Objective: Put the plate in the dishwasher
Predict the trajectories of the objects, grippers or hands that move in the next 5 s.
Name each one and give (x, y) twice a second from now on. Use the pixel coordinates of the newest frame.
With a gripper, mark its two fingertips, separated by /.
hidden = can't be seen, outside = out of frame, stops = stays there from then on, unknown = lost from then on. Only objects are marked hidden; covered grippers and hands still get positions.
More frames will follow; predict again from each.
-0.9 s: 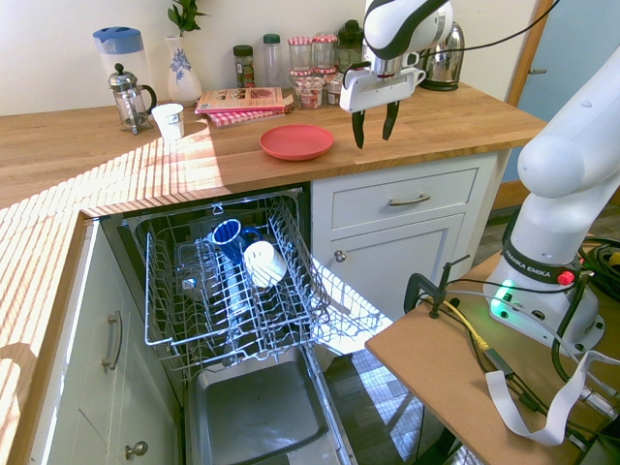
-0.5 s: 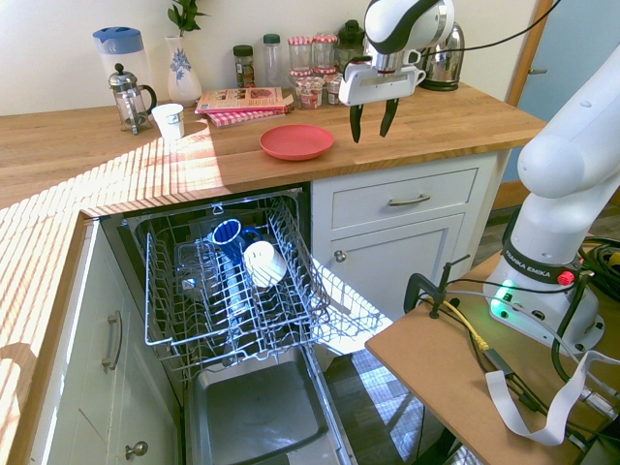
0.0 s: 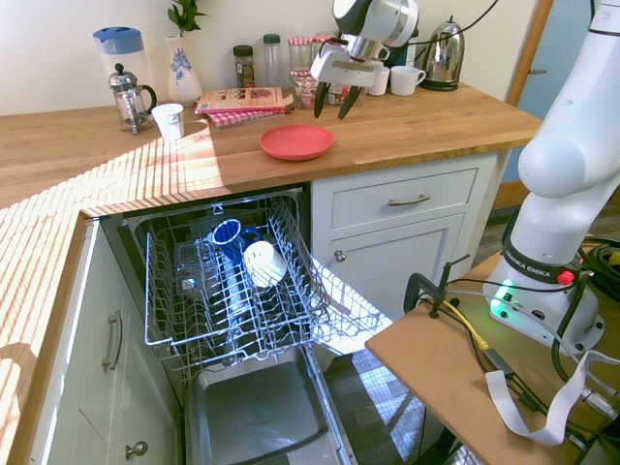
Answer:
red plate: (296, 141) (296, 141) (294, 143) (291, 145) (290, 141) (290, 124) (232, 157) (205, 227) (205, 251) (207, 267) (209, 283)
robot gripper: (317, 118)/(340, 119) (300, 130)/(323, 130) (303, 136)/(321, 134) (309, 141)/(320, 137) (315, 137)/(319, 134) (312, 111)/(315, 108) (248, 126)/(250, 122) (207, 189)/(210, 185) (192, 232)/(195, 228) (196, 249)/(198, 242) (200, 266)/(200, 255)

